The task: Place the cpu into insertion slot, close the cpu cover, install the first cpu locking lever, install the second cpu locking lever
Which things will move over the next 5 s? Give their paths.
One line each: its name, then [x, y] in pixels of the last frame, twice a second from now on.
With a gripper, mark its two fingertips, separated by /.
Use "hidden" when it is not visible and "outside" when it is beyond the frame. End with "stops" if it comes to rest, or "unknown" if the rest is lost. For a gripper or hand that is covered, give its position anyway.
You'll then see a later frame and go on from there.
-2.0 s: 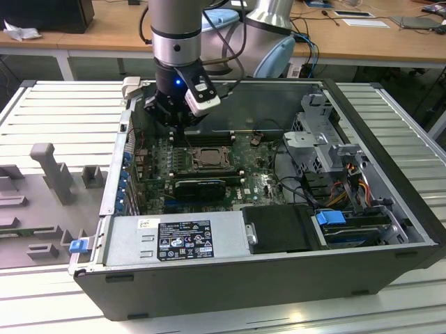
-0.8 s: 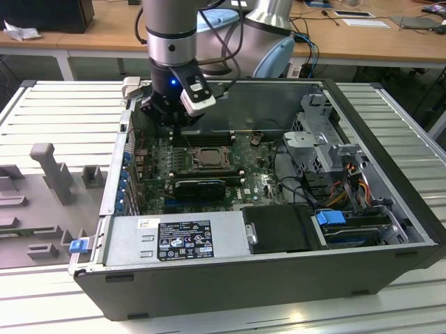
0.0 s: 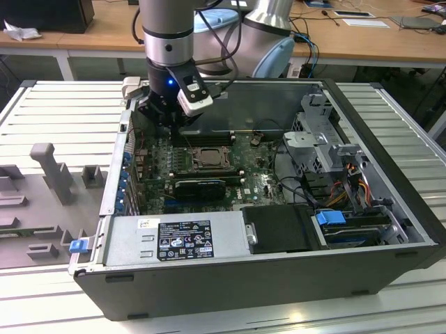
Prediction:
metal cpu locking lever: [189, 143] [189, 143] [189, 143] [189, 143] [189, 143] [189, 143] [189, 142] [190, 142] [191, 141] [193, 141] [206, 142]
gripper: [175, 140]/[175, 140] [174, 140]/[174, 140] [172, 141]/[171, 141] [170, 140]/[170, 140] [172, 138]/[172, 138] [174, 137]/[173, 137] [175, 137]/[174, 137] [176, 133]/[176, 133] [183, 132]/[183, 132] [189, 132]/[188, 132] [193, 132]/[192, 132]

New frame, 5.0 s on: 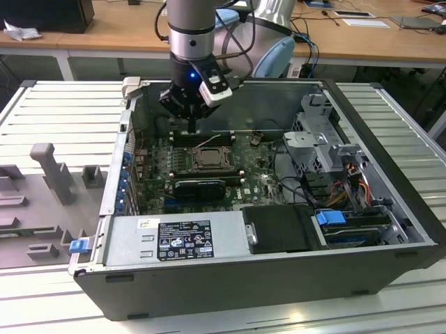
gripper: [193, 132]/[192, 132] [196, 132]/[195, 132] [198, 132]/[198, 132] [200, 132]/[200, 132] [202, 133]/[202, 133] [203, 133]/[202, 133] [203, 133]/[202, 133] [203, 134]/[203, 134] [204, 134]/[204, 134] [207, 137]/[207, 137] [209, 137]/[209, 137]

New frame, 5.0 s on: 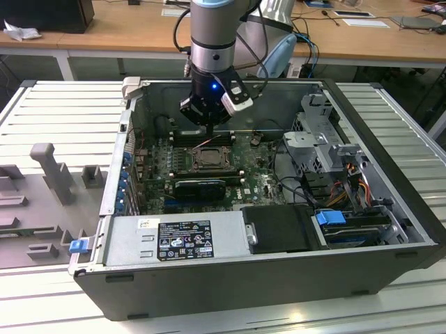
gripper: [209, 137]/[209, 137] [210, 138]/[210, 138] [213, 139]/[213, 139] [215, 142]/[214, 142] [215, 143]/[215, 143] [215, 144]/[215, 144] [215, 145]/[215, 145] [215, 147]/[215, 147] [215, 146]/[215, 146] [216, 140]/[216, 140] [216, 141]/[216, 141]

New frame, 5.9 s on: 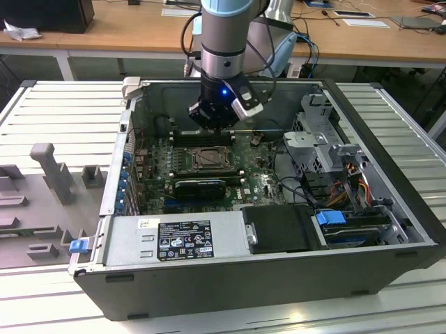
gripper: [216, 141]/[216, 141] [216, 141]/[216, 141] [217, 141]/[216, 141] [217, 143]/[217, 143] [217, 143]/[217, 143] [217, 145]/[217, 145] [218, 148]/[218, 148] [218, 150]/[218, 150] stops

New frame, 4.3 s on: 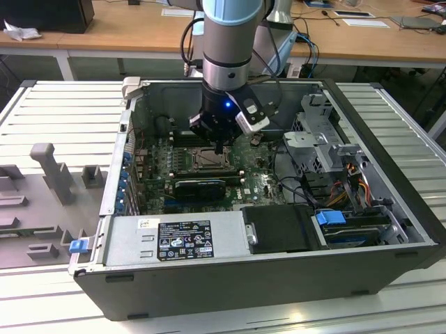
gripper: [219, 152]/[218, 152] [219, 151]/[219, 151] [220, 157]/[219, 157] [218, 161]/[218, 161] [208, 162]/[208, 162] [204, 166]/[203, 166] [199, 166]/[199, 166] [197, 168]/[196, 168] [194, 170]/[193, 170] stops

